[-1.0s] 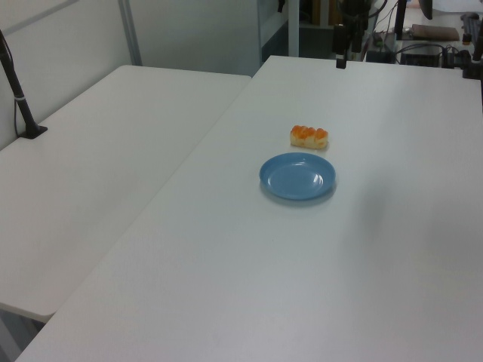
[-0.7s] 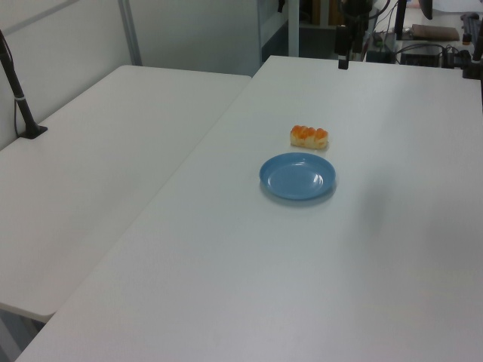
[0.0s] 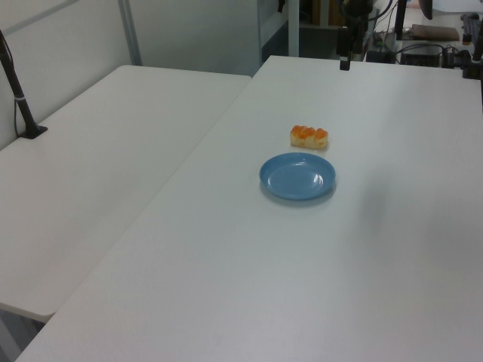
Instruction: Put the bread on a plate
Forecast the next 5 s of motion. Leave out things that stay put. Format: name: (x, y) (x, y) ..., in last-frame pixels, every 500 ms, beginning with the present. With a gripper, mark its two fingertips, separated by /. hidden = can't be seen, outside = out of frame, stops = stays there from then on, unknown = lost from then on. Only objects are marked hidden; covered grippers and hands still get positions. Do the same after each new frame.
bread roll: (309, 137) (309, 137) (309, 137) (309, 137) (309, 137) (309, 137) (308, 136) (307, 133) (302, 143) (294, 164) (291, 170)
gripper: (356, 54)/(345, 69) (356, 53)/(345, 68) (341, 66)/(329, 81) (327, 89)/(316, 104) (319, 117)/(308, 132) (313, 126)/(302, 139) (311, 132)/(303, 142) (309, 124)/(302, 133) (301, 149)/(294, 160) (294, 162)/(285, 173) (293, 155)/(280, 171)

